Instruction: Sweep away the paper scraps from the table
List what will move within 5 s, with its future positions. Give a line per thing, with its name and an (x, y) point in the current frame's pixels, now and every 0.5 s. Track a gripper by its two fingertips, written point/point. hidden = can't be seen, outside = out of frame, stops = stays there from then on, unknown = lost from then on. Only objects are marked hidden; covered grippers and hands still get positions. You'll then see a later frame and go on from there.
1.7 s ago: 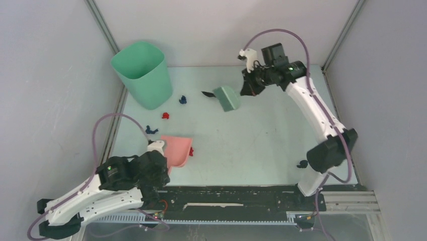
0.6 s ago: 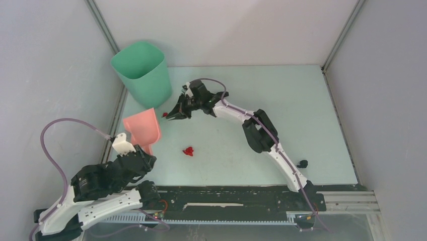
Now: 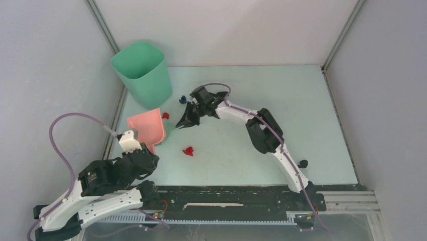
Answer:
pink dustpan: (147, 129) (149, 127) (151, 124) (154, 125) (160, 125) (166, 125) (171, 128) stops
green hand brush: (163, 132) (175, 140) (186, 147) (196, 149) hidden hidden (177, 118) (198, 116) (185, 112) (183, 113) (208, 120)
red paper scrap: (165, 116) (165, 116) (165, 116) hidden hidden hidden hidden hidden hidden hidden (199, 131)
red paper scrap: (189, 151) hidden hidden hidden hidden (216, 130) (216, 130) (216, 130) (216, 130) (216, 130) hidden
robot's left gripper: (153, 158)/(158, 157) (153, 155)/(158, 154) (155, 154)/(159, 153) (156, 156)/(161, 155) (159, 155)/(163, 154) (164, 154)/(168, 154) (168, 156)/(172, 157) (170, 156)/(175, 157) stops
robot's right gripper: (179, 126)/(179, 126) (235, 112)/(235, 112) (213, 130)/(213, 130) (204, 146)/(204, 146) (229, 118)/(229, 118) (187, 112)/(187, 112) (184, 117)/(184, 117) (212, 121)/(212, 121) (194, 101)/(194, 101) (182, 110)/(182, 110) (225, 122)/(225, 122)

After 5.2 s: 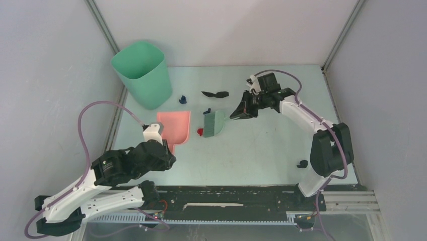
pink dustpan: (173, 129) (170, 134) (169, 138) (168, 142) (176, 154) (190, 160) (207, 162) (209, 155) (208, 142) (203, 117) (208, 97)
green hand brush: (217, 123) (212, 95) (202, 98) (192, 104) hidden hidden (223, 116) (223, 124) (231, 121) (241, 129) (249, 124)
red paper scrap: (201, 132) (204, 132) (204, 132) (204, 132) (204, 132) (204, 132) (204, 132) (210, 148) (211, 148) (208, 124) (212, 104)
blue paper scrap: (183, 100) (183, 100) hidden hidden hidden hidden (214, 120) hidden hidden (199, 108) (206, 97)
twisted blue paper scrap: (209, 114) (209, 114) hidden hidden hidden hidden (215, 124) (211, 140) (208, 140) (204, 117) (208, 97)
robot's left gripper: (171, 158)/(175, 158) (168, 162)/(172, 162) (166, 171)/(170, 171) (163, 171)/(168, 170) (164, 179)/(169, 179) (175, 180)/(180, 182) (190, 178)/(194, 180) (193, 174)/(197, 175) (194, 167)/(197, 169) (190, 148)/(194, 149) (196, 120)/(200, 121)
robot's right gripper: (232, 118)/(232, 118) (224, 89)/(224, 89) (198, 93)/(198, 93) (199, 107)/(199, 107) (222, 117)/(222, 117) (232, 97)/(232, 97) (226, 112)/(226, 112) (221, 133)/(221, 133) (248, 101)/(248, 101) (259, 115)/(259, 115) (264, 120)/(264, 120)

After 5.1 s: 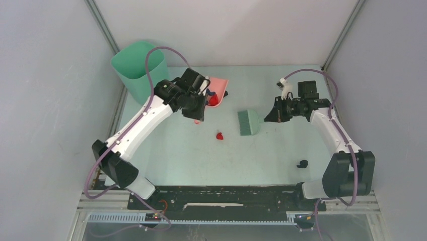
pink dustpan: (210, 94) (205, 72) (187, 50) (153, 32) (135, 25) (132, 26) (135, 28) (144, 30) (170, 59) (193, 131) (203, 149)
red paper scrap: (213, 101) (210, 78) (192, 55) (155, 41) hidden hidden hidden hidden hidden hidden hidden
blue paper scrap: (208, 94) (203, 73) (187, 53) hidden hidden hidden hidden hidden hidden hidden hidden
twisted blue paper scrap: (210, 93) (205, 72) (187, 50) (153, 33) hidden hidden hidden hidden hidden hidden hidden
robot's left gripper: (198, 118)/(203, 119) (205, 98)/(210, 98) (188, 79)/(192, 78) (169, 55)/(170, 52) (156, 40)/(153, 38) (154, 41)/(151, 39) (156, 44)/(153, 42) (161, 48)/(159, 45) (187, 88)/(189, 86) (178, 170)/(182, 172) (188, 182)/(191, 183)

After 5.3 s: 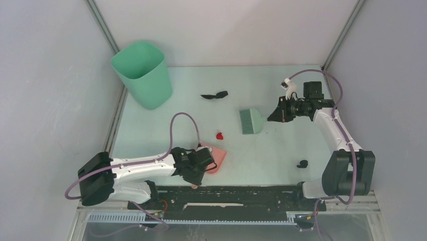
pink dustpan: (209, 160) (213, 160) (215, 160) (215, 157) (213, 166) (209, 170) (208, 167) (215, 164) (219, 160) (227, 153) (233, 151)
green hand brush: (254, 121) (254, 121) (254, 121) (244, 112) hidden hidden hidden (220, 153) (233, 130) (257, 117) (259, 120)
red paper scrap: (220, 136) (220, 136) (220, 136) (220, 136) (220, 136) (220, 136) (220, 137) hidden hidden (225, 160) hidden
long black paper scrap: (215, 95) (215, 95) (215, 95) (215, 95) hidden hidden (227, 133) (223, 159) (224, 162) (232, 157) (238, 154)
robot's left gripper: (195, 182)/(199, 184) (199, 181)/(207, 184) (200, 182)/(204, 184) (201, 181)/(205, 182) (198, 189)/(202, 190) (194, 195)/(198, 196) (193, 191)/(198, 193) (201, 186)/(206, 188) (205, 184)/(209, 185) (212, 178)/(217, 180) (214, 175)/(218, 178)
robot's right gripper: (269, 119)/(269, 119) (269, 119)/(269, 119) (269, 119)/(269, 119) (254, 107)/(254, 107) (229, 80)/(229, 80) (218, 100)/(218, 100) (225, 127)/(225, 127) (222, 141)/(222, 141) (234, 130)/(234, 130) (270, 114)/(270, 114) (274, 122)/(274, 122)

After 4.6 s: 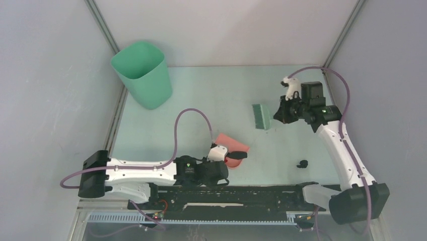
pink dustpan: (230, 152) (233, 151) (232, 132) (225, 91) (200, 51) (150, 34) (139, 25) (153, 34) (183, 66) (197, 108) (210, 130)
green hand brush: (264, 116) (258, 120) (260, 118) (262, 116) (262, 116) (262, 116) (262, 116) (262, 116) (262, 116) (258, 117) (248, 153)
red paper scrap: (225, 160) hidden hidden hidden (198, 56) (151, 48) hidden hidden hidden hidden hidden
long black paper scrap: (234, 155) (239, 154) (238, 132) (231, 90) (204, 45) (151, 31) hidden hidden hidden hidden hidden
robot's left gripper: (213, 177)/(217, 179) (217, 175)/(221, 177) (218, 155)/(222, 157) (215, 114)/(220, 115) (197, 78)/(202, 78) (161, 59)/(161, 55) (156, 45)/(154, 42) (170, 61)/(169, 58) (192, 96)/(195, 95) (189, 135)/(193, 135) (193, 148)/(197, 149)
robot's right gripper: (276, 116)/(276, 116) (273, 121)/(273, 121) (276, 119)/(276, 119) (276, 118)/(276, 118) (277, 118)/(277, 118) (277, 118)/(277, 118) (277, 118)/(277, 118) (277, 118)/(277, 118) (277, 119)/(277, 119) (277, 116)/(277, 116) (264, 144)/(264, 144)

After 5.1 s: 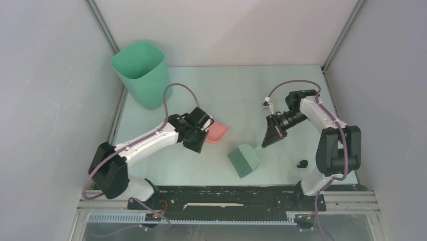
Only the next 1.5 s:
pink dustpan: (211, 133) (219, 143) (219, 145) (217, 142)
robot's left gripper: (195, 150)/(200, 151) (201, 157)/(206, 159) (197, 155)/(206, 160) (181, 126)/(200, 131)
robot's right gripper: (263, 146)/(263, 146) (259, 148)/(262, 148) (260, 149)/(273, 144) (274, 122)/(292, 116)

